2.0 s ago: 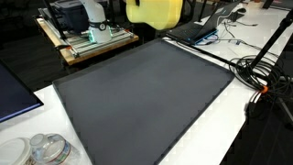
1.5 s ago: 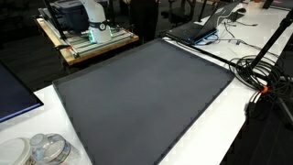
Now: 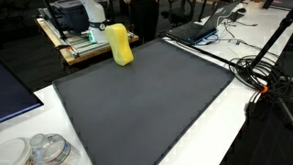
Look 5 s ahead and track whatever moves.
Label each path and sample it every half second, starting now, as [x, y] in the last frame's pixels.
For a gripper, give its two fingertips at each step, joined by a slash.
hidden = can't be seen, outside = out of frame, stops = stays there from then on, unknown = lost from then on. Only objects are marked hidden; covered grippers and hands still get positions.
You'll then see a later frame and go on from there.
yellow sponge: [119, 44] [113, 51] [109, 55] stops
gripper: outside outside outside outside [129, 9]/[139, 8] [130, 14]/[137, 13] [130, 11]/[136, 12] [128, 10]/[134, 13] [127, 13]/[134, 14] [118, 20]/[131, 17] [103, 34]/[119, 28]

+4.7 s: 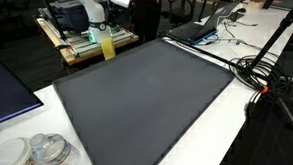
gripper: [111, 26]/[126, 22] [100, 39]/[115, 33] [97, 45]/[111, 40] [95, 50]/[108, 46] [94, 50]/[107, 49] [86, 51]/[97, 53] [81, 50]/[91, 52] [82, 46]/[93, 49] [90, 41]/[101, 42] [99, 42]/[111, 43] [102, 48]/[114, 50]

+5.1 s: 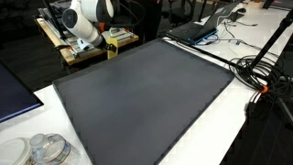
yellow sponge: [112, 54] [112, 54] [110, 52] [107, 49] [103, 41] [99, 32] [102, 25] [104, 19] [105, 17] [126, 1] hidden
gripper: [103, 49]/[114, 52] [107, 53]/[112, 54] [109, 53]/[110, 53] [104, 49]/[105, 49] [98, 40]/[99, 41] [92, 28]/[93, 28] [95, 16]/[96, 16] [98, 9]/[99, 9] [99, 8]/[100, 8] outside outside

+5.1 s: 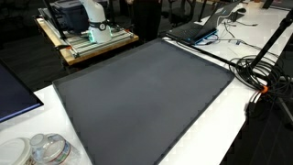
gripper: outside outside outside outside outside outside outside outside outside outside outside/[175, 7]

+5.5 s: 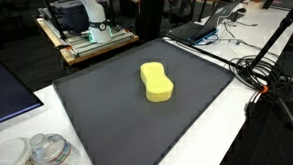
gripper: [175, 5]/[180, 15] [172, 4]/[179, 15] [177, 7]/[184, 20] [183, 24]/[188, 35] [182, 33]/[186, 41] [173, 35]/[178, 41] [164, 34]/[167, 39] [153, 36]/[155, 38] [133, 42]/[139, 40] [120, 44]/[131, 38] [107, 42]/[125, 36]

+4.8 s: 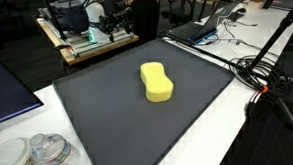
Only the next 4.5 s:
gripper: [112, 41]/[127, 34] [105, 46]/[124, 39] [102, 49]/[126, 42] [102, 50]/[127, 43] [126, 48]/[144, 36] [143, 48]/[155, 33] [153, 52]/[160, 35] [168, 53]/[168, 35] [182, 54]/[179, 38] [181, 50]/[182, 35]

